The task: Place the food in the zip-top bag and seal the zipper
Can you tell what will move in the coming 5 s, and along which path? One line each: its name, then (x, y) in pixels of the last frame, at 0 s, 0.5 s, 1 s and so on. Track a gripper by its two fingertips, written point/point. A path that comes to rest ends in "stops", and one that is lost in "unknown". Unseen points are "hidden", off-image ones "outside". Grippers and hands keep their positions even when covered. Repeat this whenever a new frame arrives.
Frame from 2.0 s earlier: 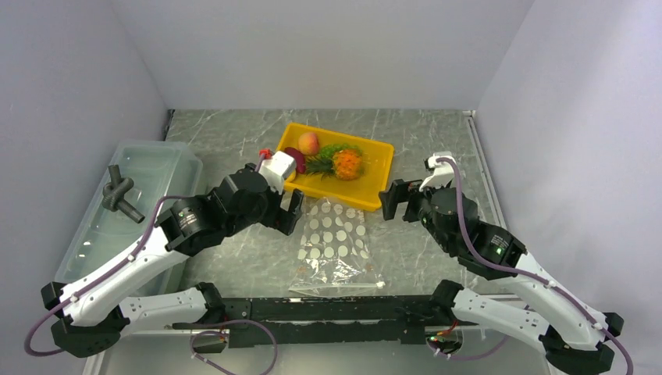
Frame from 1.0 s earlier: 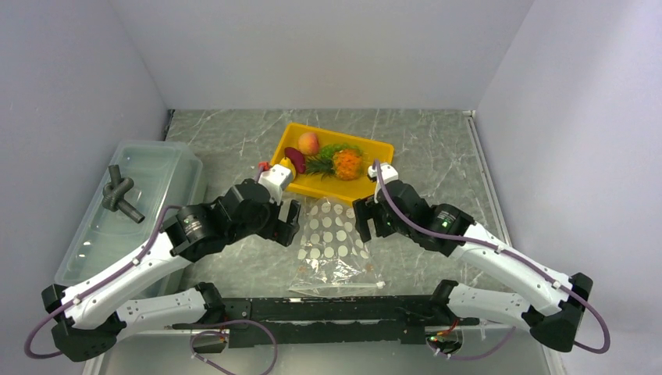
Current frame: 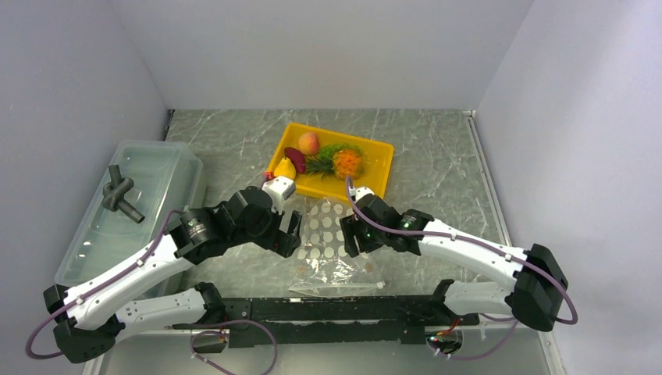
clear zip-top bag with white dots: (334, 247) (334, 247) (334, 247) (333, 247) (332, 243) (330, 239) (328, 237) (324, 238) (319, 239) (314, 239) (310, 237)
robot's left gripper: (272, 227)/(299, 242) (272, 227)/(300, 242) (271, 231)/(298, 246) (275, 236)/(301, 251) (285, 245)/(309, 266) (298, 244)/(318, 270) (306, 241)/(324, 270) (309, 242)/(323, 272) (308, 243)/(320, 271) (305, 241)/(312, 256) (306, 245)/(306, 245)
robot's right gripper: (346, 249)/(364, 241) (344, 250)/(357, 245) (346, 249)/(351, 247) (348, 249)/(348, 249) (343, 243)/(343, 243) (340, 236)/(340, 236) (341, 232)/(341, 232) (334, 236)/(334, 236) (329, 236)/(329, 236) stops

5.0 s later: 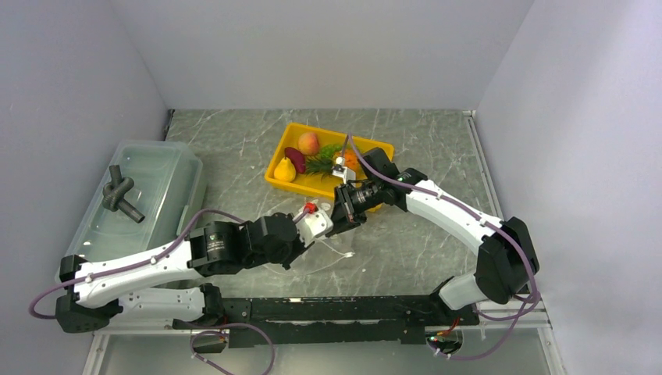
clear zip-top bag with white dots: (309, 237) (301, 238) (296, 236) (294, 233) (293, 228) (295, 223) (295, 227) (291, 234) (289, 243) (286, 250) (285, 250)
robot's left gripper: (305, 243)/(305, 243) (299, 237)/(299, 237) (283, 226)/(283, 226) (279, 222)/(279, 222) (283, 218)/(283, 218) (302, 220)/(302, 220) (309, 220)/(309, 220) (306, 222)/(306, 222) (308, 226)/(308, 226) (310, 227)/(310, 227) (305, 223)/(305, 223)
robot's right gripper: (326, 234)/(326, 234) (329, 217)/(338, 218) (342, 195)/(354, 195) (338, 194)/(348, 193) (330, 207)/(332, 206) (322, 211)/(322, 211) (315, 218)/(315, 218) (324, 233)/(324, 233) (317, 236)/(317, 236) (304, 234)/(314, 236) (295, 234)/(319, 238)

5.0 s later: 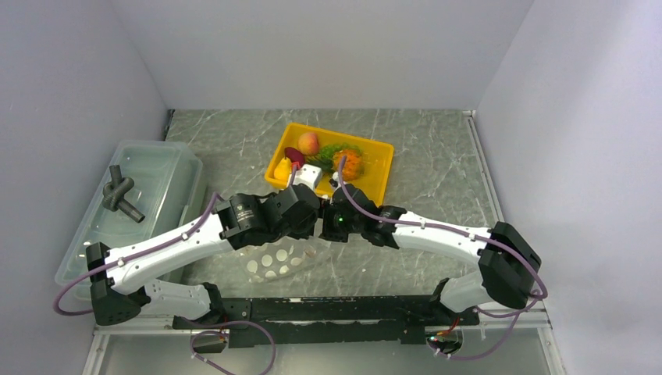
clear zip-top bag with white dots: (284, 250) (280, 249) (287, 248) (287, 246) (287, 240) (288, 235) (270, 226) (257, 216) (251, 212) stops
robot's left gripper: (305, 222)/(305, 222) (304, 217)/(304, 217) (298, 222)/(298, 222) (295, 223)/(295, 223) (298, 221)/(298, 221) (291, 221)/(291, 221) (274, 210)/(274, 210) (252, 199)/(252, 199) (248, 203)/(248, 203) stops
robot's right gripper: (295, 234)/(319, 237) (293, 229)/(318, 232) (298, 223)/(324, 226) (299, 222)/(325, 222) (305, 222)/(332, 220) (328, 210)/(357, 206) (348, 200)/(380, 190) (345, 192)/(370, 183) (330, 188)/(350, 178) (321, 191)/(336, 180) (318, 199)/(329, 189)

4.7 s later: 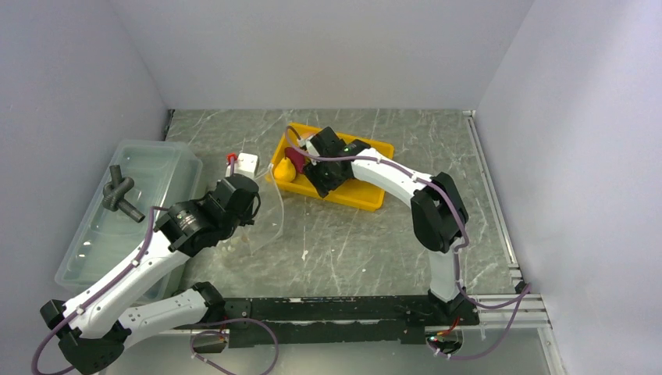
clear zip-top bag with white dots: (248, 214) (248, 214) (249, 214) (250, 214) (250, 214) (250, 214) (251, 215) (252, 218) (255, 221) (262, 222) (266, 222)
yellow tray: (331, 166) (331, 167) (342, 172) (347, 175) (366, 187) (386, 194) stops
toy pineapple: (338, 164) (338, 164) (347, 176) (355, 183) (370, 196) (384, 203) stops
peach: (308, 143) (308, 143) (328, 141) (339, 143) (367, 152) (389, 160) (397, 162) (397, 162) (397, 162) hidden hidden
yellow pear: (284, 170) (284, 171) hidden hidden hidden hidden (356, 161) hidden hidden hidden (356, 161)
purple sweet potato: (296, 160) (296, 160) hidden hidden (348, 161) (367, 164) (374, 165) hidden hidden hidden hidden
robot's left gripper: (244, 205)/(244, 205) (245, 206)/(245, 206) (245, 206)/(245, 206) (246, 206)/(246, 206) (246, 206)/(246, 206) (247, 207)/(247, 207) (248, 208)/(248, 208) (252, 209)/(252, 209) (255, 210)/(255, 210) (265, 207)/(265, 207) (270, 208)/(270, 208)
robot's right gripper: (320, 195)/(333, 185) (318, 200)/(325, 193) (318, 197)/(320, 195) (323, 199)/(325, 197) (335, 202)/(338, 201) (346, 203)/(349, 202) (350, 199)/(353, 199) (344, 198)/(361, 195) (346, 183)/(368, 179) (365, 188)/(393, 183) (376, 199)/(407, 195)

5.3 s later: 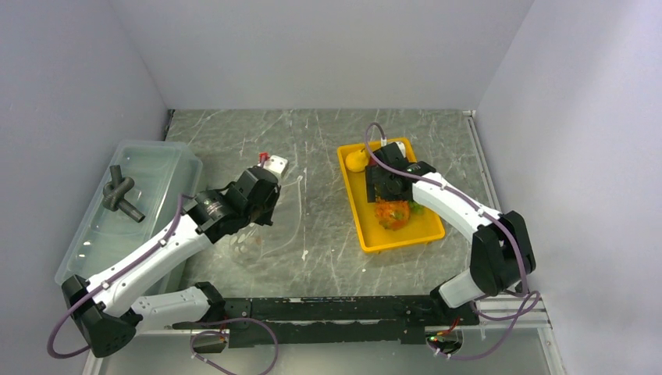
clear zip-top bag with white dots: (266, 223) (265, 222) (264, 222) (264, 222) (266, 223) (272, 222) (276, 222) stops
toy pineapple: (387, 203) (385, 203) (385, 202) (383, 197) (376, 186) (355, 178) (335, 174) (322, 172) (315, 171) (309, 172) (306, 176)
robot's left gripper: (268, 209)/(268, 209) (266, 209)/(266, 209) (265, 209)/(265, 209) (265, 210)/(265, 210) (268, 211)/(268, 211) (279, 207)/(279, 207) (286, 207)/(286, 207) stops
robot's right gripper: (375, 198)/(405, 195) (374, 200)/(403, 198) (377, 199)/(399, 196) (379, 188)/(403, 188) (370, 177)/(392, 179) (351, 169)/(367, 172) (334, 160)/(347, 167) (314, 165)/(328, 174) (311, 161)/(325, 170) (305, 162)/(319, 172) (303, 165)/(318, 175)

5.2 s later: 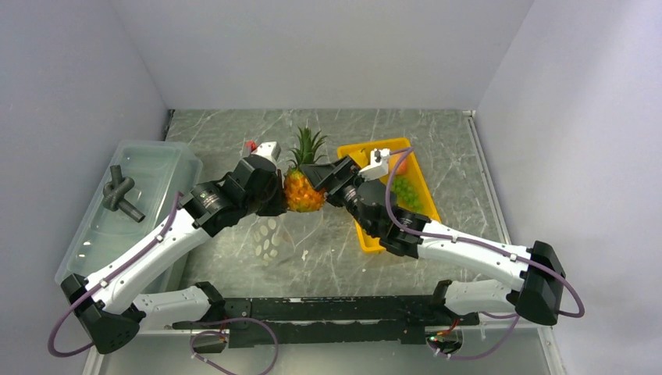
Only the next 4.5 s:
toy pineapple: (304, 177) (308, 191) (308, 206) (307, 213) (310, 213) stops
robot's right gripper: (304, 167)/(319, 177) (314, 187)/(327, 194) (315, 187)/(333, 194) (325, 185)/(345, 189) (346, 197)/(361, 198) (344, 214)/(354, 216) (341, 216)/(350, 218) (358, 214)/(366, 216) (352, 225)/(360, 227) (338, 222)/(345, 224)

